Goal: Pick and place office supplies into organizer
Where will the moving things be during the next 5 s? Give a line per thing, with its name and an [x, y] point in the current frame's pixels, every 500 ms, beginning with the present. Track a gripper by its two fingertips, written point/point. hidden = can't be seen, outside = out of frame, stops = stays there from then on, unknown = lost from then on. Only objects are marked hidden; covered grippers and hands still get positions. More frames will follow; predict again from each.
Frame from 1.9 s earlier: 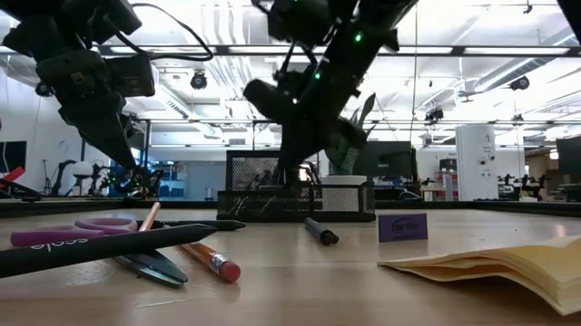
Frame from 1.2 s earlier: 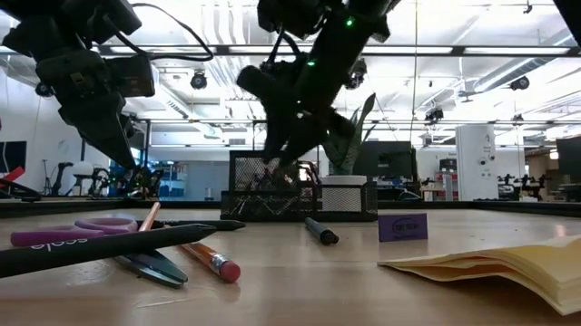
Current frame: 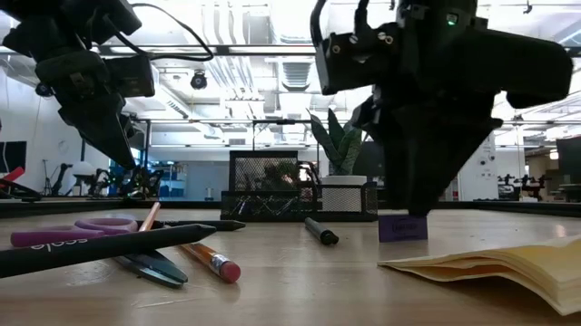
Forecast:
purple eraser: [403, 227] [400, 226] [282, 155] [269, 173] hidden hidden hidden hidden hidden hidden hidden
yellow sticky note pad: [513, 268] [513, 268] [513, 268] [513, 268] [513, 268] [513, 268] [513, 268] [487, 276] [444, 291] [396, 250] [347, 195]
black pen: [320, 231] [320, 231] [320, 231] [320, 231] [320, 231] [320, 231] [320, 231] [320, 231] [320, 231] [333, 229] [348, 227]
robot's left gripper: [132, 164]/[130, 160] [132, 164]/[130, 160] [133, 164]/[130, 160] [135, 163]/[133, 160] [134, 164]/[132, 160] [138, 131]/[132, 121] [191, 108]/[176, 96] [232, 135]/[211, 120] [250, 240]/[228, 233] [214, 112]/[204, 109] [164, 129]/[159, 127]
robot's right gripper: [415, 217]/[395, 210] [402, 238]/[396, 235] [279, 159]/[280, 159] [265, 187]/[267, 186] [293, 148]/[294, 153] [521, 75]/[545, 132] [526, 200]/outside [527, 249]/outside [455, 283]/[488, 306] [381, 148]/[382, 149] [348, 161]/[349, 161]

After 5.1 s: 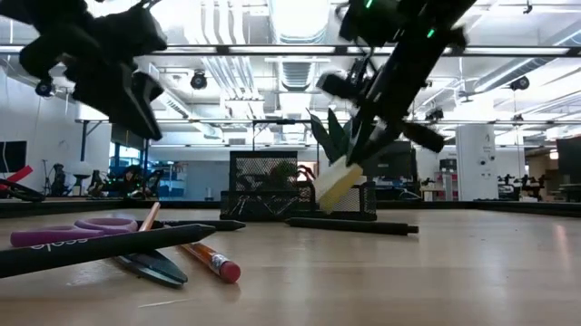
yellow sticky note pad: [337, 184] [340, 191] [344, 199] stops
black pen: [351, 226] [351, 226] [351, 226] [351, 226] [351, 226] [351, 226] [346, 226] [320, 162] [296, 94] [312, 100] [292, 116]
robot's left gripper: [158, 136]/[153, 135] [149, 154]/[143, 154] [149, 154]/[143, 154] [156, 148]/[151, 148] [152, 150]/[148, 148] [149, 151]/[144, 148] [150, 150]/[145, 148] [155, 148]/[151, 146] [156, 148]/[152, 146] [145, 143]/[142, 140] [143, 95]/[141, 88]
robot's right gripper: [346, 169]/[347, 170] [355, 190]/[363, 191] [337, 133]/[341, 139] [356, 222]/[370, 218] [361, 199]/[380, 208] [344, 230]/[360, 233] [363, 251]/[364, 248] [289, 141]/[290, 142] [279, 79]/[280, 80] [312, 103]/[311, 102] [302, 108]/[301, 107]

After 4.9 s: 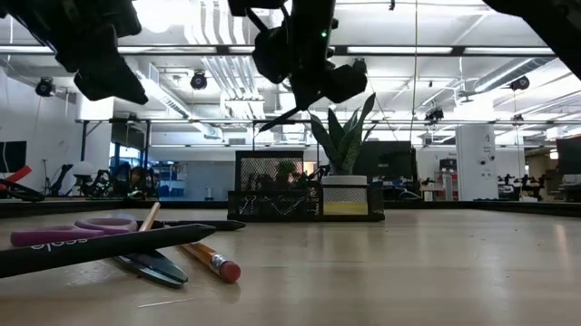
black pen: [290, 112] [298, 129] [299, 129] [292, 151] [274, 179] stops
robot's left gripper: [144, 97]/[142, 91] [145, 101]/[144, 95] [149, 114]/[148, 108] [149, 112]/[148, 107] [147, 111]/[146, 105] [135, 110]/[131, 102] [109, 104]/[102, 93] [90, 102]/[82, 90] [60, 102]/[49, 88] [59, 111]/[49, 99] [48, 108]/[37, 95]
robot's right gripper: [302, 109]/[301, 108] [308, 124]/[308, 124] [310, 123]/[309, 122] [312, 135]/[311, 135] [290, 137]/[282, 130] [269, 104]/[270, 105] [274, 126]/[272, 136] [178, 148]/[189, 155] [138, 179]/[163, 188] [146, 185]/[167, 193] [179, 178]/[172, 167]

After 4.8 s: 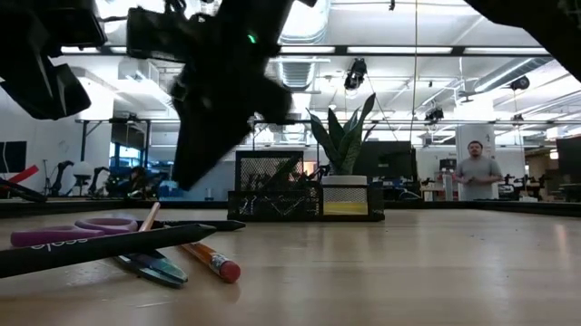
orange pencil: [148, 221] [148, 221] [148, 221] [148, 221] [148, 221] [148, 221] [165, 186] [242, 96] [278, 70] [271, 107] [268, 133]
robot's left gripper: [56, 111]/[46, 98] [43, 107]/[33, 93] [92, 125]/[77, 125] [138, 166]/[120, 170] [159, 189]/[142, 195] [167, 211]/[150, 217] [159, 221]/[158, 222] [270, 31]/[270, 31] [291, 91]/[292, 91] [267, 121]/[267, 121] [267, 144]/[267, 144]
robot's right gripper: [184, 188]/[180, 181] [177, 169]/[192, 172] [245, 100]/[256, 107] [305, 63]/[315, 71] [311, 61]/[323, 69] [311, 70]/[323, 78] [308, 71]/[321, 77] [323, 0]/[341, 8] [319, 10]/[336, 16] [326, 41]/[339, 43] [323, 47]/[335, 49]

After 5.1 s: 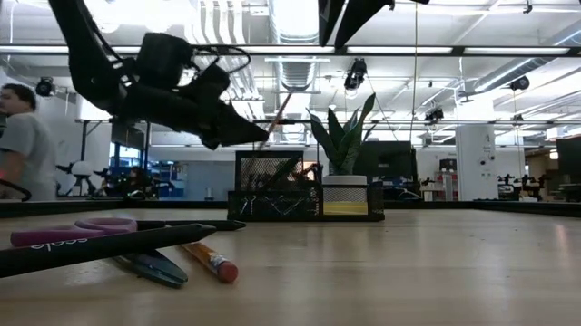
orange pencil: [269, 132] [281, 166] stops
black pen: [188, 225] [188, 225] [188, 225] [188, 225] [188, 225] [182, 226] [183, 167] [213, 97] [213, 94] [211, 90] [211, 88]
robot's left gripper: [264, 137]/[264, 136] [209, 123]/[204, 115] [85, 135]/[72, 123] [48, 122]/[29, 107] [80, 107]/[66, 93] [84, 108]/[71, 95] [92, 94]/[80, 80] [133, 35]/[129, 27] [138, 61]/[123, 57] [167, 82]/[151, 83] [185, 92]/[174, 95]
robot's right gripper: [323, 47]/[335, 49] [335, 56]/[345, 57] [242, 83]/[254, 95] [216, 177]/[229, 178] [213, 230]/[225, 229] [222, 253]/[225, 249] [207, 215]/[208, 215] [244, 101]/[245, 102] [244, 97]/[245, 98] stops

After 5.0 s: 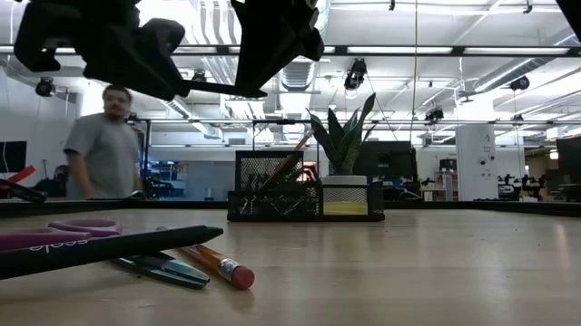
black pen: [211, 88] [226, 101] [241, 125] [256, 154] [259, 169] [261, 178] stops
purple-handled scissors: [98, 251] [98, 251] [98, 251] [98, 251] [98, 251] [98, 251] [98, 251] [108, 250] [156, 243] [205, 237] [234, 234]
black pen with white logo: [100, 250] [100, 250] [100, 250] [100, 250] [100, 250] [100, 250] [100, 250] [106, 250] [137, 249] [168, 249] [187, 248]
orange pencil with pink eraser: [209, 258] [209, 258] [209, 258] [209, 258] [209, 258] [209, 258] [209, 258] [217, 256] [259, 248] [302, 240] [327, 235]
robot's left gripper: [185, 92]/[174, 95] [192, 95]/[190, 97] [232, 94]/[229, 96] [237, 128]/[234, 130] [245, 134]/[231, 144] [152, 68]/[140, 51] [64, 75]/[23, 44] outside outside outside [0, 78]/outside
robot's right gripper: [242, 94]/[243, 94] [295, 91]/[304, 94] [411, 69]/[435, 72] [420, 73]/[442, 75] [416, 72]/[439, 75] [239, 109]/[267, 126] [190, 174]/[221, 186] [62, 201]/[106, 205] [45, 231]/[90, 228] [141, 263]/[160, 255] [166, 206]/[173, 203]

